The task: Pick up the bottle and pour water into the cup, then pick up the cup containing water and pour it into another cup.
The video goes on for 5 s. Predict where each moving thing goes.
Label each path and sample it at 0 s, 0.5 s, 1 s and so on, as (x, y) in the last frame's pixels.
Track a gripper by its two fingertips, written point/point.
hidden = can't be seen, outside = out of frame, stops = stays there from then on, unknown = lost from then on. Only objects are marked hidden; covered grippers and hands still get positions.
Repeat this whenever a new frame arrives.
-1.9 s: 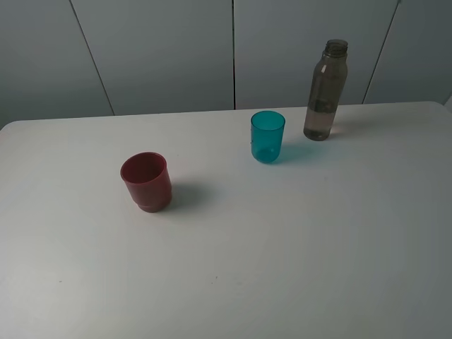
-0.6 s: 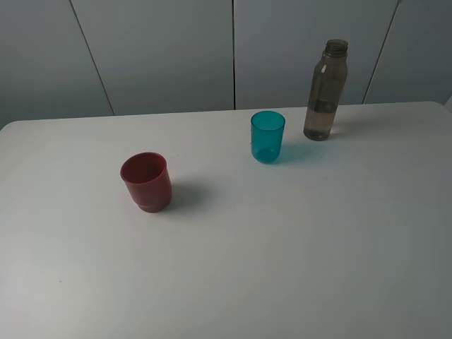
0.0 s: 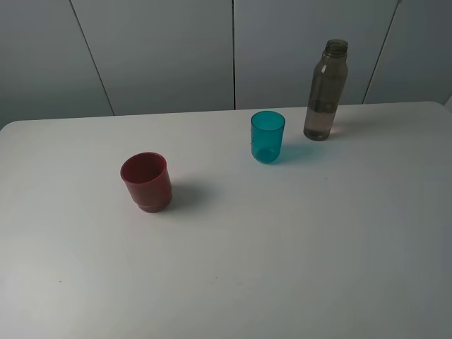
black robot gripper: outside outside outside outside (316, 119)/(338, 110) (309, 119)/(333, 109) (301, 119)/(329, 109) (297, 118)/(327, 107) (296, 115)/(327, 105) (295, 111)/(327, 101) (294, 110)/(326, 100)

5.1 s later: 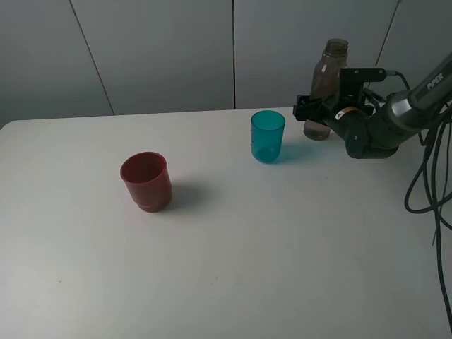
smoky transparent bottle: (326, 91) (326, 90) (323, 89) (321, 88) (322, 89) (324, 91) (326, 92) (327, 89) (329, 87) (330, 84) (330, 80)
black robot gripper: (294, 110)/(326, 100) (295, 109)/(325, 101) (300, 107)/(326, 92) (305, 106)/(327, 83) (311, 108)/(324, 75) (318, 113)/(320, 77) (324, 114)/(318, 77) (328, 112)/(319, 75) (332, 109)/(320, 73) (333, 106)/(320, 70) (335, 102)/(319, 68)

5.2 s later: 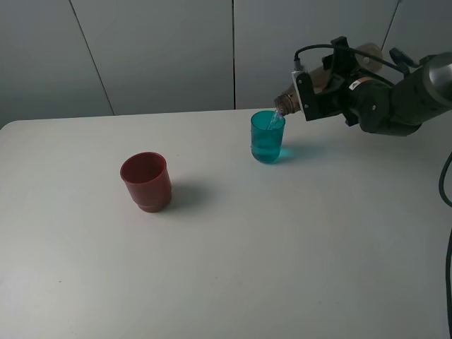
smoky transparent bottle: (331, 78) (329, 73) (324, 71) (320, 62) (320, 64) (326, 69) (344, 75) (354, 82) (347, 92) (345, 97) (345, 97)
black robot gripper: (335, 100)/(319, 66) (335, 94)/(318, 61) (331, 91)/(311, 60) (329, 81)/(307, 53) (321, 84)/(313, 51) (316, 90)/(324, 58) (320, 96)/(343, 78) (321, 103)/(353, 94) (317, 111)/(347, 103) (315, 116)/(347, 106) (318, 120)/(349, 108)

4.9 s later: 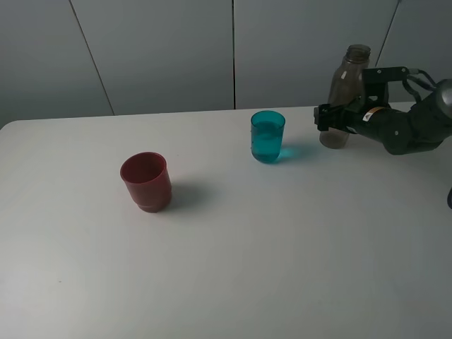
teal translucent cup: (267, 136) (267, 136) (267, 136) (267, 136) (267, 136) (267, 136) (267, 136) (267, 136) (267, 136) (267, 135) (254, 121)
black robot gripper: (314, 117)/(347, 105) (335, 134)/(358, 124) (302, 170)/(343, 148) (278, 166)/(315, 144) (261, 158)/(296, 136) (254, 151)/(289, 130) (248, 153)/(282, 132) (243, 146)/(276, 127) (242, 143)/(274, 126) (245, 141)/(272, 127) (233, 129)/(260, 114)

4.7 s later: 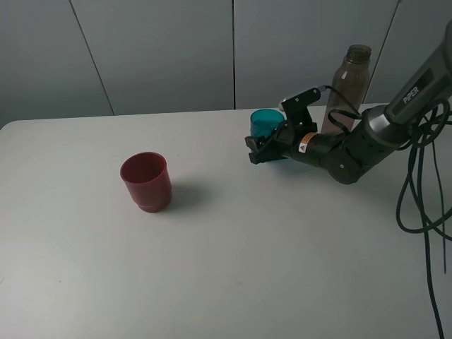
teal translucent cup: (266, 135) (246, 114) (200, 97) (173, 88) (165, 92) (157, 97) (149, 99) (144, 98) (144, 96) (143, 93) (142, 92)
black robot gripper: (246, 141)/(272, 127) (224, 122)/(252, 107) (179, 110)/(209, 93) (153, 104)/(182, 84) (147, 110)/(173, 85) (142, 116)/(164, 87) (139, 120)/(154, 86) (142, 121)/(145, 82) (147, 120)/(141, 79) (151, 117)/(138, 76) (154, 113)/(133, 73)

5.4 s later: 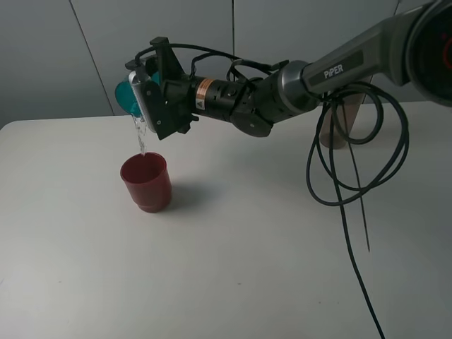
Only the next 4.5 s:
teal translucent cup: (140, 92) (138, 91) (136, 90) (169, 98) (202, 105) (232, 115) (251, 134) (253, 135) stops
black robot gripper: (155, 110)/(128, 71) (157, 106)/(120, 72) (155, 105)/(116, 71) (173, 109)/(158, 83) (191, 114)/(201, 95) (209, 121)/(238, 108) (230, 141)/(257, 127) (229, 149)/(261, 131) (233, 156)/(269, 133) (275, 125)/(311, 105)

